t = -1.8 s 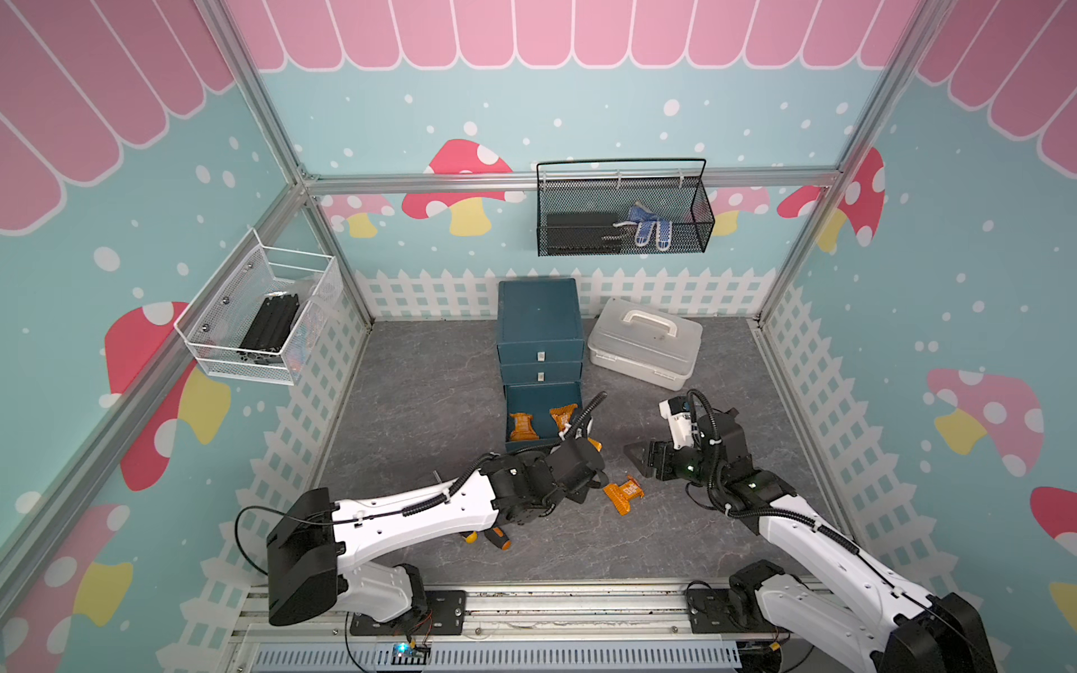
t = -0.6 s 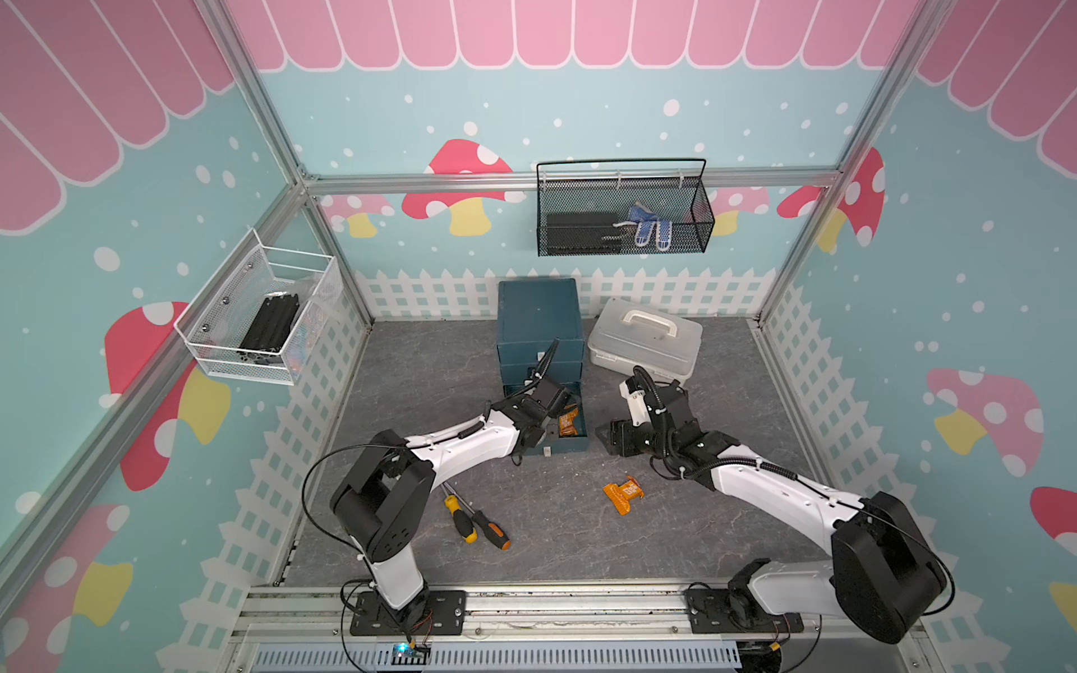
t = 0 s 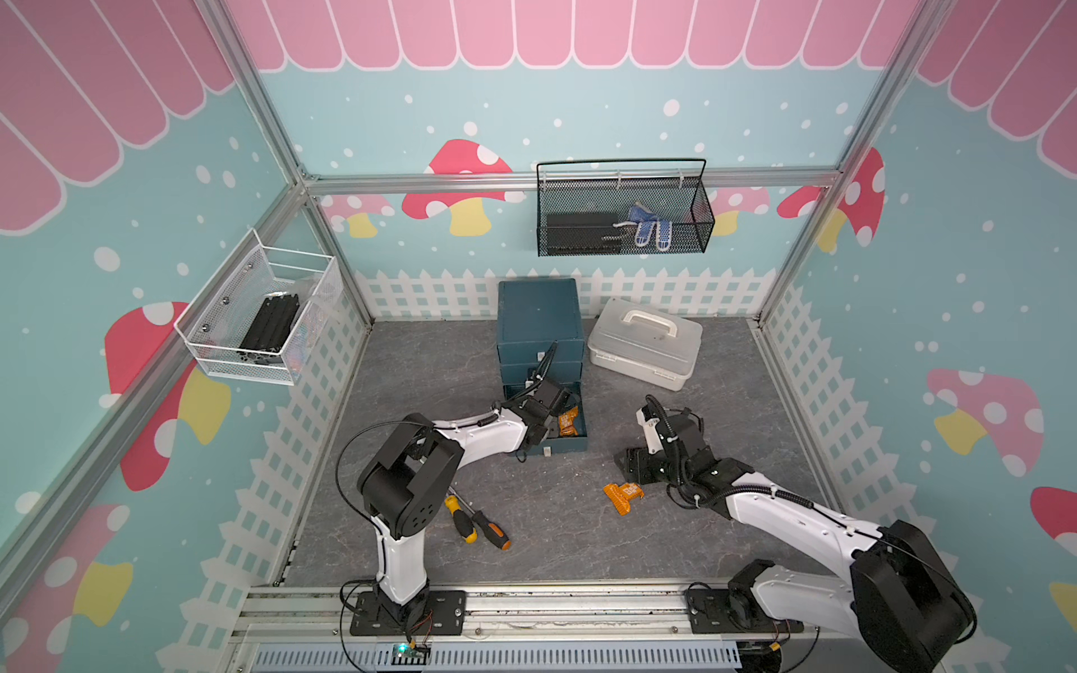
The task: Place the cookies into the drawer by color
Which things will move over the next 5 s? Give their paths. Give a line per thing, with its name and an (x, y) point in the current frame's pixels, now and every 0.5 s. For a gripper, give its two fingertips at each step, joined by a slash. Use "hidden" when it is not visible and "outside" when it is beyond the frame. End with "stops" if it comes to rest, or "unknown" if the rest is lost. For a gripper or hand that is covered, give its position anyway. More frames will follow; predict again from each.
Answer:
orange cookie packet: (616, 498) (616, 498) (616, 498) hidden (616, 498) (618, 500) (621, 503) (622, 504) (615, 488) (583, 449) (559, 431)
robot's left gripper: (528, 416)/(544, 416) (524, 412)/(548, 412) (524, 410)/(554, 410) (523, 417)/(554, 419) (514, 430)/(545, 431) (515, 435)/(546, 438) (510, 440)/(541, 442) (511, 441)/(541, 444) (501, 434)/(531, 433) (498, 425)/(525, 423) (496, 429)/(522, 426)
robot's right gripper: (615, 458)/(643, 455) (624, 482)/(654, 479) (621, 493)/(648, 488) (608, 495)/(637, 486) (610, 496)/(640, 485) (613, 503)/(650, 497) (600, 490)/(634, 485) (610, 487)/(630, 483) (613, 485)/(628, 481) (568, 419)/(583, 416) (548, 411)/(561, 408)

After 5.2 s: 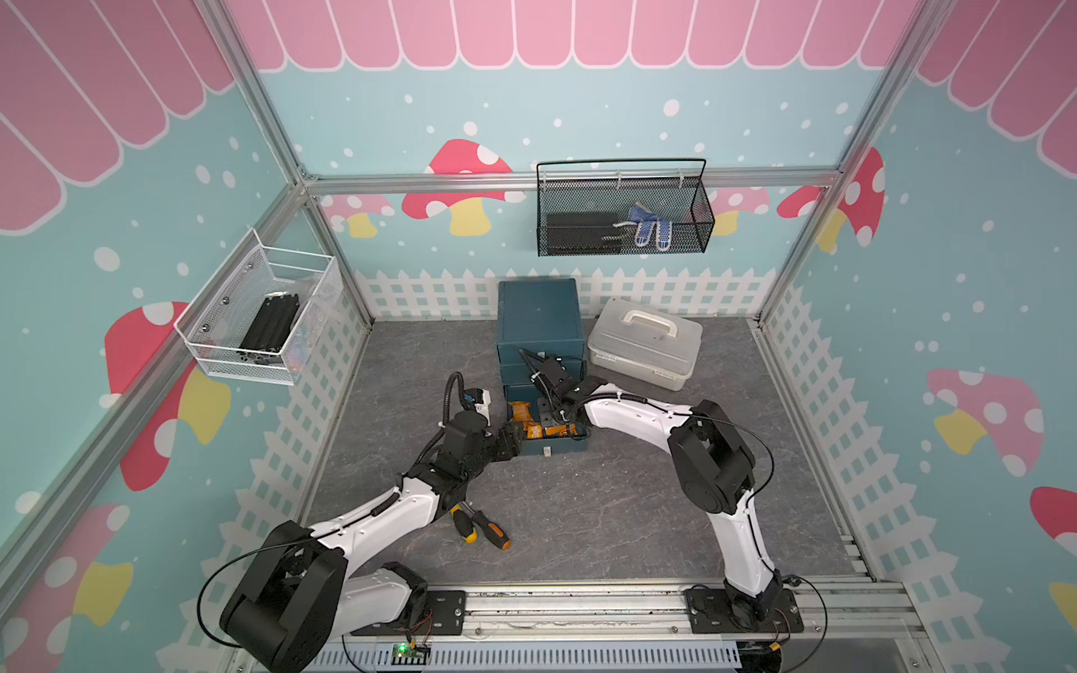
orange cookie packet: (533, 429) (533, 430) (532, 430) (531, 431) (530, 431) (529, 430) (526, 423) (523, 407) (522, 397) hidden hidden
orange cookie packet: (522, 416) (522, 415) (522, 414) (522, 414) (523, 414) (522, 414) (520, 409) (518, 396) (517, 389) hidden hidden
teal drawer: (545, 419) (545, 419) (545, 419) (546, 419) (547, 419) (547, 419) (546, 413) (543, 397) (542, 382) (541, 372) (540, 368)
robot's left gripper: (495, 428)/(522, 425) (498, 432)/(524, 429) (497, 427)/(523, 425) (498, 429)/(524, 426) (488, 387)/(514, 382) (500, 311)/(520, 308) (501, 309)/(515, 307) (495, 314)/(509, 312) stops
robot's right gripper: (548, 412)/(562, 410) (545, 413)/(560, 411) (541, 415)/(557, 413) (540, 417)/(559, 414) (538, 415)/(561, 410) (536, 474)/(551, 461) (540, 470)/(553, 458) (535, 439)/(548, 427) (538, 412)/(552, 399) (540, 396)/(554, 382) (542, 394)/(555, 381)

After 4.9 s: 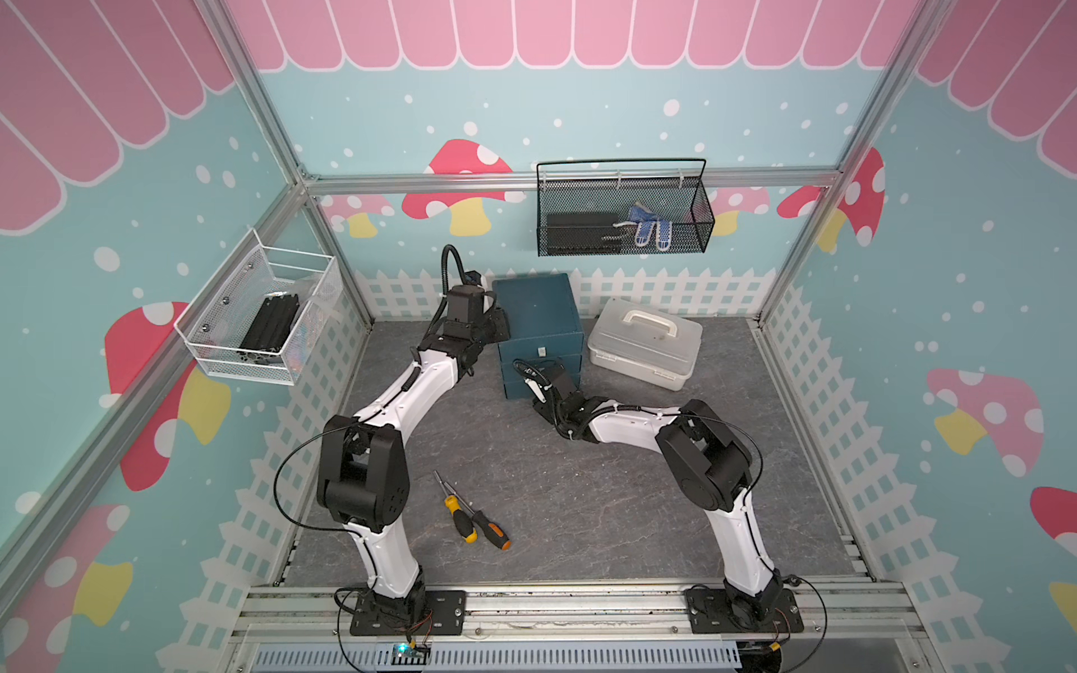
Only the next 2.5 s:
robot's left gripper: (493, 318)/(507, 316) (472, 330)/(509, 326) (420, 403)/(464, 399) (402, 418)/(444, 410) (397, 405)/(439, 395) (397, 405)/(439, 395)
robot's right gripper: (543, 393)/(555, 380) (554, 387)/(584, 367) (648, 421)/(693, 407) (697, 430)/(742, 427) (703, 401)/(747, 403) (699, 406)/(742, 408)

